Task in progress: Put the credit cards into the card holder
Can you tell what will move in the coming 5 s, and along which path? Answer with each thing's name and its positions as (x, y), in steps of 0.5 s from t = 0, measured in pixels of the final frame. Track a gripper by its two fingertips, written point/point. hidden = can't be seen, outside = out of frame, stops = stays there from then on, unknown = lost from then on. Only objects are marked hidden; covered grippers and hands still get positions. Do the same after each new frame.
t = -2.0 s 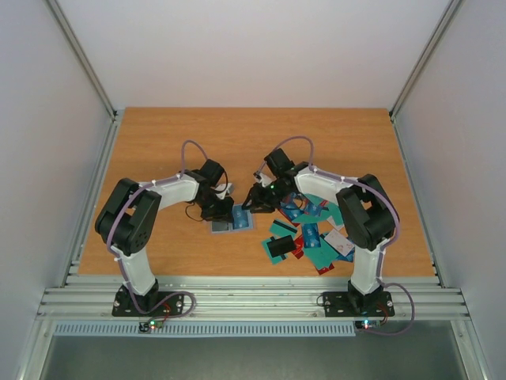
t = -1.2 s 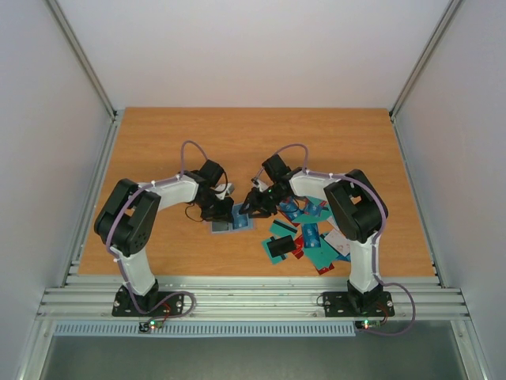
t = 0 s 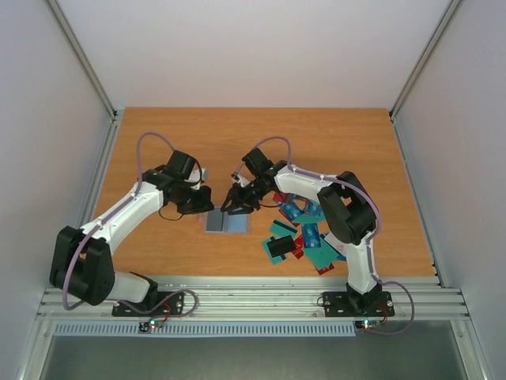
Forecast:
blue credit card: (311, 235) (311, 235) (311, 235) (311, 235) (311, 235) (311, 235) (311, 236) (312, 237) (311, 237) (302, 239) (296, 241)
teal card with black stripe: (283, 230) (283, 230) (283, 230) (283, 230) (283, 230) (283, 230) (283, 230) (283, 230) (283, 230) (276, 229) (269, 229)
robot's left gripper: (212, 208)/(212, 208) (199, 211)/(200, 211) (204, 221)/(206, 221) (240, 231)/(243, 231) (281, 231)/(286, 231) (302, 229)/(303, 229) (301, 235)/(302, 235) (301, 235)/(301, 235) (297, 234)/(298, 234) (293, 232)/(294, 232) (282, 227)/(282, 227)
robot's right gripper: (222, 211)/(228, 213) (205, 211)/(212, 213) (243, 207)/(252, 209) (302, 227)/(315, 232) (315, 226)/(326, 233) (311, 223)/(321, 231) (309, 224)/(318, 232) (304, 228)/(312, 237) (317, 230)/(327, 237) (299, 238)/(308, 246) (297, 237)/(307, 244)

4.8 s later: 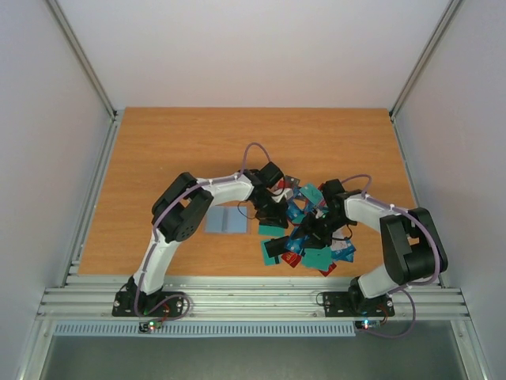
blue credit card: (296, 241) (296, 241) (297, 246) (297, 253) (298, 256) stops
robot's left gripper: (286, 227)/(287, 227) (279, 229)/(280, 229) (274, 241)/(276, 241) (268, 249)/(270, 250) (278, 241)/(280, 242) (281, 246)/(284, 247) (282, 254)/(285, 254) (286, 260)/(293, 260) (282, 264)/(295, 263) (288, 269)/(303, 264) (293, 271)/(306, 263)
robot's right gripper: (293, 238)/(302, 246) (303, 237)/(313, 243) (300, 227)/(309, 231) (290, 235)/(298, 239) (294, 234)/(303, 238) (299, 253)/(308, 258) (293, 237)/(301, 241) (297, 240)/(304, 245) stops

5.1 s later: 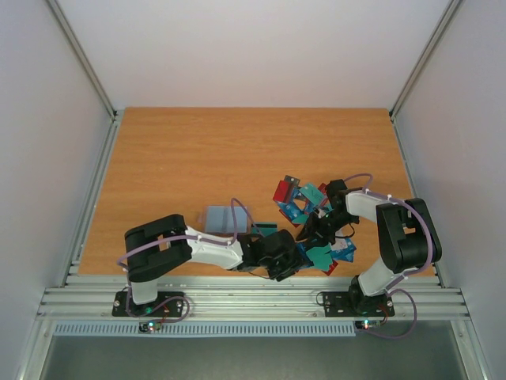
blue credit card: (302, 256) (302, 256) (302, 255) (301, 254) (303, 253) (304, 252) (293, 236) (273, 205) (242, 201) (221, 203) (217, 208)
robot's left gripper: (294, 272)/(307, 263) (292, 269)/(303, 261) (293, 268)/(304, 261) (295, 258)/(304, 251) (299, 252)/(303, 249) (301, 251)/(301, 251) (296, 240)/(296, 240) (269, 204)/(269, 204) (236, 200)/(236, 200) (216, 204)/(216, 204) (211, 208)/(211, 208)
robot's right gripper: (298, 240)/(304, 245) (298, 240)/(304, 245) (298, 240)/(304, 245) (298, 239)/(304, 244) (298, 239)/(304, 244) (298, 239)/(305, 244) (301, 215)/(316, 223) (292, 198)/(302, 207) (273, 202)/(283, 209) (250, 218)/(263, 224) (242, 216)/(253, 221)

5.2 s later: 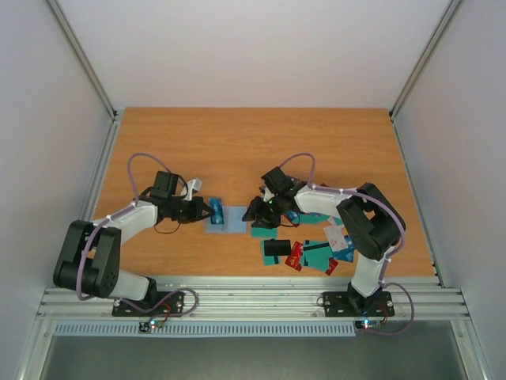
blue credit card: (216, 211) (219, 210) (221, 214) (222, 217) (222, 218) (223, 220) (225, 220) (229, 220) (227, 221) (224, 222) (222, 222)
robot's left gripper: (213, 212)/(213, 212) (215, 211)/(216, 211) (219, 216)/(219, 216) (219, 218)/(219, 218) (218, 218)/(218, 218) (219, 220)/(219, 220) (222, 221)/(222, 221) (226, 220)/(227, 220) (225, 223)/(228, 221) (218, 224)/(229, 220) (211, 222)/(229, 216)
robot's right gripper: (243, 220)/(253, 225) (242, 221)/(250, 226) (242, 222)/(249, 226) (242, 223)/(249, 226) (242, 223)/(249, 226) (242, 223)/(248, 227) (241, 223)/(248, 227) (240, 223)/(247, 227) (239, 223)/(245, 227) stops

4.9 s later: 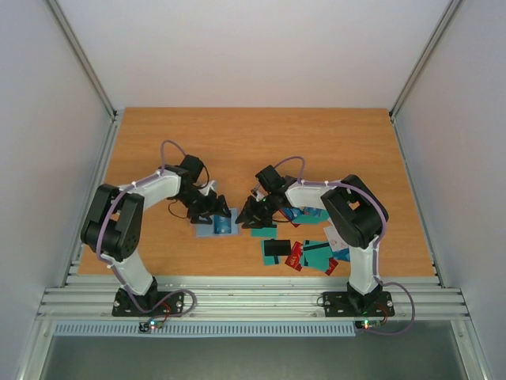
blue credit card: (222, 222) (222, 222) (222, 222) (223, 222) (226, 221) (227, 221) (227, 221) (227, 220) (227, 220) (230, 221) (233, 221)
robot's left gripper: (212, 223)/(230, 216) (214, 221)/(227, 217) (214, 224)/(227, 221) (216, 225)/(229, 221) (219, 224)/(232, 221) (217, 219)/(232, 216) (191, 202)/(216, 202) (178, 214)/(199, 211) (184, 217)/(196, 216) (195, 217)/(197, 216) (199, 216)/(201, 216)
robot's right gripper: (237, 223)/(243, 227) (236, 222)/(243, 227) (236, 222)/(242, 226) (235, 222)/(241, 226) (235, 222)/(241, 226) (237, 222)/(244, 226) (244, 215)/(251, 218) (252, 214)/(259, 217) (252, 215)/(260, 217) (247, 215)/(257, 219) (245, 207)/(256, 212)

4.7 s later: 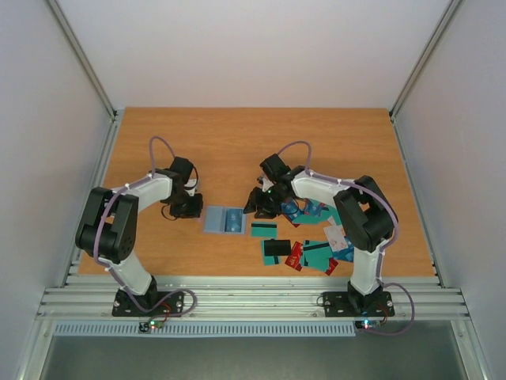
robot's left gripper: (198, 216)/(199, 216) (200, 216)/(201, 216) (201, 216)/(202, 215) (204, 216)/(205, 216) (209, 217)/(211, 217) (214, 224)/(216, 223) (215, 226)/(217, 226) (215, 227)/(218, 226) (216, 226)/(220, 225) (214, 224)/(221, 222) (199, 217)/(216, 212)
robot's right gripper: (245, 212)/(255, 216) (241, 205)/(251, 209) (238, 204)/(247, 209) (236, 204)/(243, 209) (232, 204)/(239, 209) (222, 204)/(229, 210) (225, 200)/(233, 205) (242, 220)/(248, 223) (229, 223)/(235, 226) stops

